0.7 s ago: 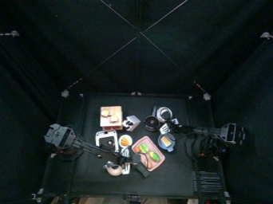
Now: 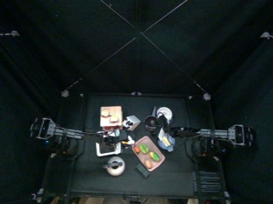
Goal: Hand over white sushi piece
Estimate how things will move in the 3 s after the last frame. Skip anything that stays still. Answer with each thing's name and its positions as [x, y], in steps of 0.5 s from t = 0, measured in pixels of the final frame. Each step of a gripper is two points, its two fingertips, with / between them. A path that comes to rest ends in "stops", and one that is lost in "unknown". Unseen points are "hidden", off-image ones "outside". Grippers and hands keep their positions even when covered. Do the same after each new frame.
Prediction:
robot's right gripper: [147, 135]/[150, 127] [141, 139]/[142, 131] [135, 145]/[135, 135] [132, 146]/[132, 136] [131, 146]/[131, 137] [131, 145]/[131, 138] [131, 144]/[131, 139]

